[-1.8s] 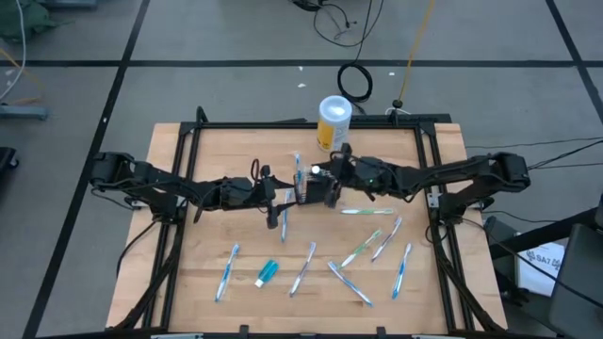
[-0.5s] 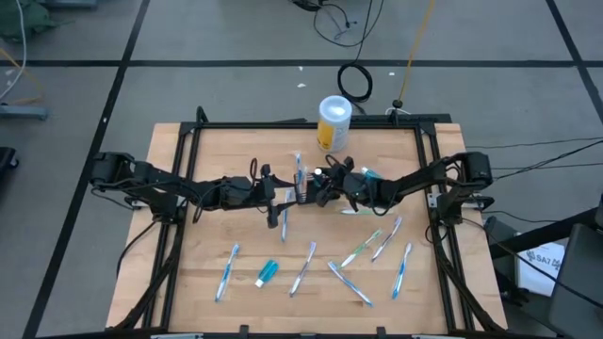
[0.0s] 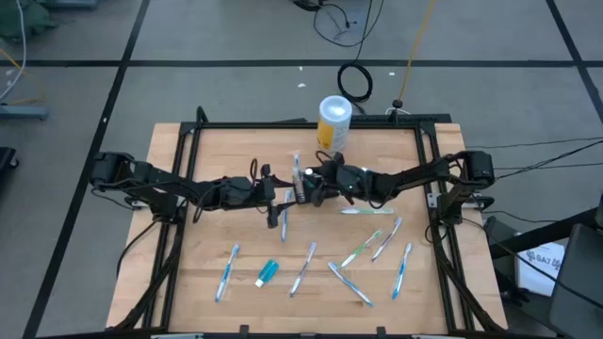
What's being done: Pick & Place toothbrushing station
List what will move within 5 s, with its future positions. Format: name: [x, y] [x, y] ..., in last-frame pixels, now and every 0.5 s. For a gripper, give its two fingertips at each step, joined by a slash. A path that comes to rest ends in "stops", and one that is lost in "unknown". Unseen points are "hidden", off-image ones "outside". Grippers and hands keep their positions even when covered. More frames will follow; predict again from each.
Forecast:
green and white toothbrush: [367, 212] [367, 212] [367, 212] [367, 212] [367, 212] [367, 212] [367, 212] [367, 212] [367, 212] [365, 212] [354, 215]
robot's right gripper: [304, 173]/[307, 168] [302, 173]/[305, 169] [303, 174]/[306, 169] [302, 175]/[307, 168] [302, 173]/[307, 167] [308, 169]/[313, 162] [336, 187]/[340, 179] [363, 210]/[366, 202] [381, 213]/[384, 205] [385, 212]/[387, 208] [373, 213]/[374, 212]

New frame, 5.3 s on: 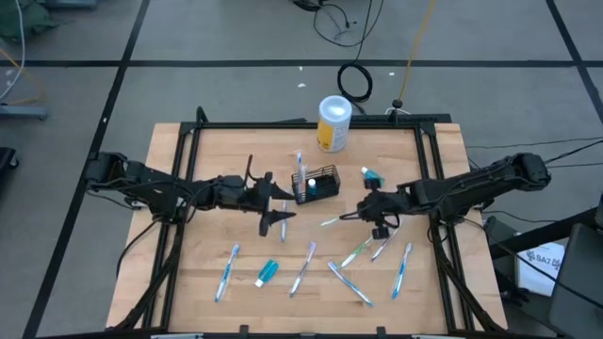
green and white toothbrush: [347, 217] [321, 223] [307, 220] [308, 218] [310, 218] [314, 205] [317, 202] [318, 202] stops
robot's left gripper: [297, 199]/[296, 215] [298, 207]/[299, 221] [303, 219]/[305, 231] [303, 221]/[305, 231] [304, 224]/[304, 226] [306, 215]/[306, 215] [311, 210]/[311, 211] [314, 208]/[314, 209] [313, 205]/[313, 206] [314, 203]/[314, 204] [313, 200]/[314, 206]
robot's right gripper: [356, 212]/[356, 211] [330, 213]/[329, 212] [319, 206]/[318, 205] [319, 203]/[318, 202] [320, 205]/[318, 201] [324, 213]/[324, 206] [333, 201]/[336, 193] [322, 202]/[322, 190] [316, 198]/[316, 188] [317, 193]/[317, 192] [316, 194]/[316, 194]

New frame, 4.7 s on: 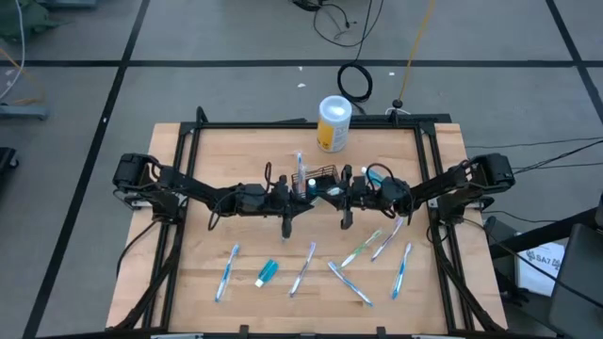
green and white toothbrush: [320, 199] [321, 198] [345, 174] [341, 172] [337, 169] stops
robot's left gripper: [314, 203]/[314, 204] [312, 198]/[314, 209] [312, 198]/[314, 210] [311, 192]/[314, 203] [309, 194]/[312, 206] [309, 194]/[312, 206] [302, 201]/[305, 212] [282, 193]/[290, 201] [280, 199]/[287, 207] stops
robot's right gripper: [317, 193]/[317, 192] [316, 193]/[316, 192] [341, 165]/[341, 164] [334, 149]/[334, 149] [329, 153]/[330, 152] [328, 156]/[331, 149] [333, 167]/[337, 158] [349, 162]/[353, 153] [350, 184]/[354, 176] [369, 221]/[373, 214] [390, 230]/[399, 228]

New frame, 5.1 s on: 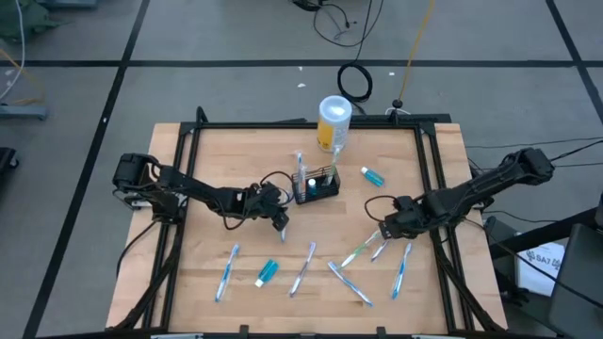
gray and white toothbrush: [386, 239] [385, 238] [386, 238] [386, 237] [391, 234] [380, 218] [363, 186] [355, 164] [340, 165] [337, 168] [334, 171]
blue and white toothbrush: [401, 271] [401, 271] [401, 271] [401, 271] [412, 274] [417, 275] stops
robot's left gripper: [280, 200]/[287, 208] [280, 200]/[287, 208] [282, 199]/[289, 207] [283, 199]/[290, 207] [283, 199]/[290, 207] [284, 200]/[289, 210] [282, 190]/[286, 201] stops
robot's right gripper: [395, 233]/[405, 232] [394, 231]/[404, 231] [393, 223]/[402, 223] [393, 224]/[401, 224] [394, 222]/[394, 222] [376, 208]/[376, 208] [371, 170]/[371, 170] [358, 154]/[358, 154] [345, 156]/[345, 156] [337, 169]/[337, 169] [337, 174]/[338, 172]

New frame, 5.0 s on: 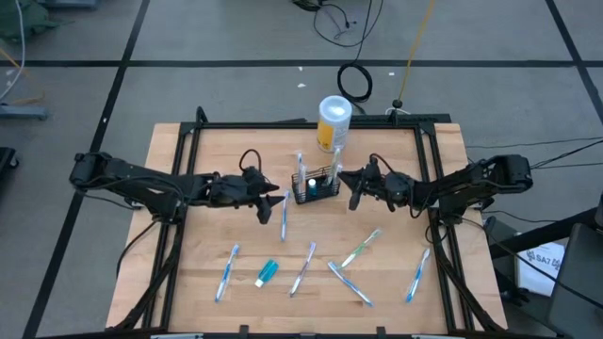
blue and white toothbrush: [285, 216] [285, 216] [285, 216] [281, 210] [271, 201] [276, 178] [285, 150] [294, 157] [304, 153] stops
robot's left gripper: [279, 187]/[285, 197] [281, 201]/[287, 208] [278, 204]/[287, 210] [277, 198]/[285, 203] [277, 194]/[277, 195] [275, 166]/[275, 166] [284, 147]/[284, 147] [296, 151]/[296, 151] [304, 149]/[304, 149] stops
robot's right gripper: [337, 174]/[338, 172] [337, 175]/[341, 167] stops

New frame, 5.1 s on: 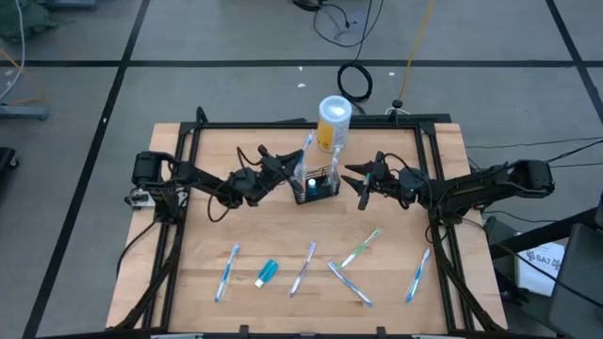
blue and white toothbrush: [302, 156] [304, 160] [303, 163] [301, 173] [298, 176] stops
robot's left gripper: [302, 151]/[302, 151] [305, 155]/[305, 155] [306, 161]/[306, 162] [299, 167]/[300, 168] [296, 176]/[296, 177] [293, 176]/[294, 177] [296, 178]/[299, 183] [288, 176]/[294, 184] [280, 208]/[283, 216] [229, 239]/[236, 245] [226, 255]/[232, 261]

